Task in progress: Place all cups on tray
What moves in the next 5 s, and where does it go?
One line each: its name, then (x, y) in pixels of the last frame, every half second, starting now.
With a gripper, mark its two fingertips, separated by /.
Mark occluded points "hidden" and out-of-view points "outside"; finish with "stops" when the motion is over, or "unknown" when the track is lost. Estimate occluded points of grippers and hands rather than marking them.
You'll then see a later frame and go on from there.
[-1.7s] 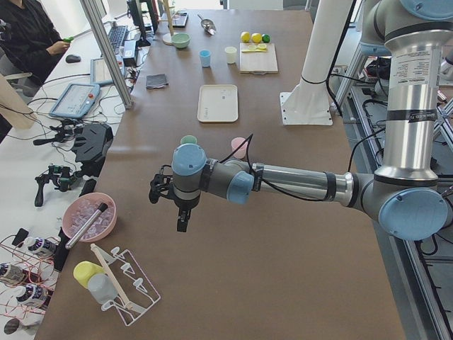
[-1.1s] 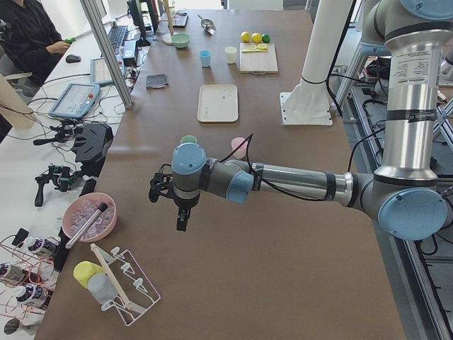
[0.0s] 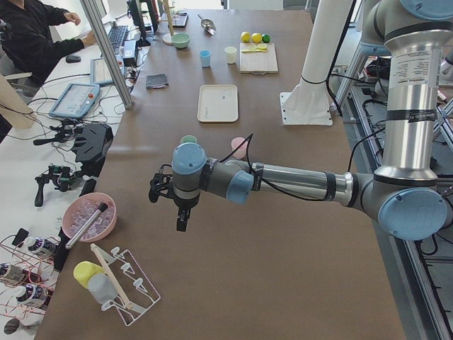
robot's left gripper: (183, 227)/(188, 204) (182, 227)/(187, 204) (182, 227)/(188, 204) (183, 229)/(189, 205) (183, 229)/(188, 205) (183, 229)/(188, 205) (181, 225)/(187, 201) (176, 205)/(185, 184) (185, 177)/(192, 159) (212, 155)/(214, 138) (229, 150)/(230, 134)
robot's right gripper: (223, 6)/(224, 1) (223, 6)/(224, 1) (223, 6)/(224, 1) (222, 6)/(224, 1) (223, 6)/(224, 1) (223, 6)/(224, 1) (222, 6)/(223, 1) (218, 3)/outside (219, 6)/(219, 1) (221, 8)/(221, 4) (219, 16)/(220, 12)

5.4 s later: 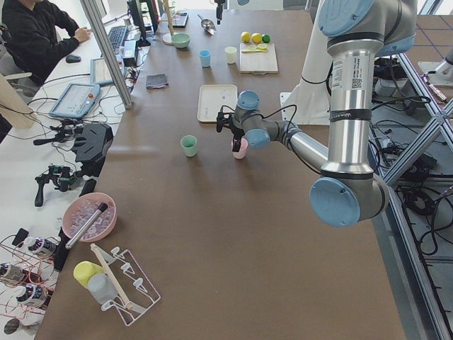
pink cup: (239, 148) (239, 148) (239, 148) (239, 148) (239, 148) (239, 148) (239, 148) (234, 134) (228, 119) (223, 104) (225, 103)
cream cup: (231, 55) (231, 55) (231, 55) (231, 55) (231, 55) (231, 55) (231, 55) (225, 54) (220, 53) (214, 53) (216, 60)
robot's left gripper: (234, 151)/(235, 135) (236, 156)/(238, 139) (236, 156)/(238, 140) (236, 157)/(239, 140) (239, 158)/(242, 142) (239, 162)/(241, 147) (238, 157)/(239, 149) (238, 142)/(238, 142) (233, 124)/(233, 124) (224, 107)/(224, 107) (223, 107)/(223, 107)
robot's right gripper: (219, 25)/(220, 21) (222, 39)/(221, 34) (228, 49)/(226, 43) (230, 53)/(228, 47) (230, 53)/(228, 47) (230, 53)/(228, 48) (228, 54)/(228, 51) (226, 53)/(226, 52) (220, 47)/(220, 47) (212, 50)/(212, 50) (213, 58)/(212, 57)

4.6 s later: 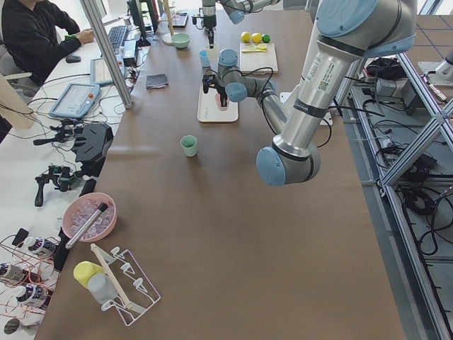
green cup: (189, 146) (189, 146) (189, 146) (189, 146) (189, 146) (189, 146) (189, 146) (189, 146) (189, 142) (190, 126) (192, 114)
cream cup: (213, 52) (216, 61) (219, 69) (221, 75) (223, 80) (224, 85) stops
robot's left gripper: (223, 107)/(223, 106) (224, 107)/(224, 107) (228, 111)/(228, 111) (223, 110)/(224, 103) (197, 113)/(202, 100) (180, 130)/(187, 117) (178, 146)/(185, 132) (183, 152)/(190, 139) (186, 154)/(189, 145) (188, 139)/(188, 139) (191, 114)/(191, 114)
robot's right gripper: (212, 51)/(212, 50) (213, 58)/(213, 58) (218, 67)/(218, 67) (221, 74)/(221, 73) (222, 82)/(222, 82) (221, 84)/(220, 81) (216, 71)/(216, 66) (208, 56)/(211, 52) (204, 41)/(206, 37) (206, 36)/(206, 31) (205, 39)/(205, 33)

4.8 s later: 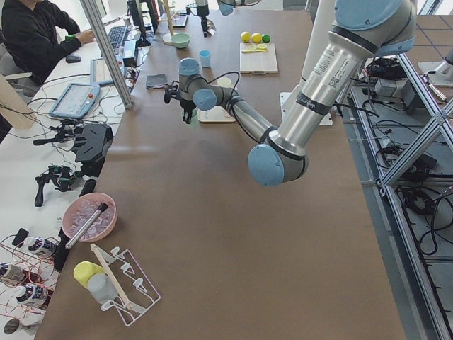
green cup: (190, 116) (196, 109) (201, 102) (207, 101) (213, 105) (211, 108) stops
blue cup: (205, 58) hidden hidden hidden (204, 52) (202, 47) hidden hidden hidden (207, 86) (207, 86)
robot's left gripper: (189, 123)/(189, 122) (196, 106)/(196, 105) (199, 102)/(199, 102) (209, 106)/(209, 106) (212, 111)/(213, 110) (209, 115)/(210, 112) (200, 114)/(203, 103) (189, 118)/(194, 105) (182, 125)/(188, 111) (178, 129)/(185, 115) (168, 145)/(177, 130)
robot's right gripper: (206, 38)/(206, 32) (204, 45)/(204, 39) (205, 56)/(205, 50) (206, 58)/(206, 56) (204, 50)/(204, 50) (202, 46)/(202, 46) (205, 59)/(205, 59) (207, 74)/(207, 73) (208, 82)/(208, 81) (200, 72)/(202, 67) (196, 43)/(198, 38)

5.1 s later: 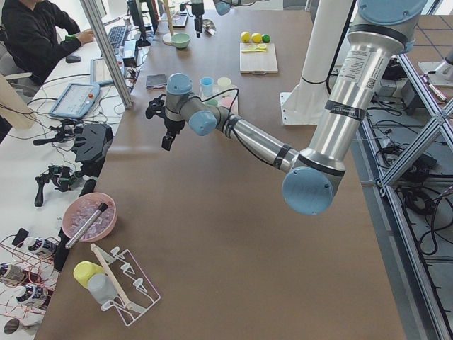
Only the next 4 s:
robot's left gripper: (168, 150)/(177, 134) (169, 173)/(177, 156) (167, 186)/(174, 168) (176, 200)/(184, 181) (185, 220)/(192, 198) (180, 231)/(188, 207) (186, 239)/(193, 215) stops
robot's right gripper: (199, 39)/(201, 34) (212, 23)/(213, 18) (211, 13)/(212, 7) (214, 9)/(216, 4) (220, 9)/(221, 4) stops

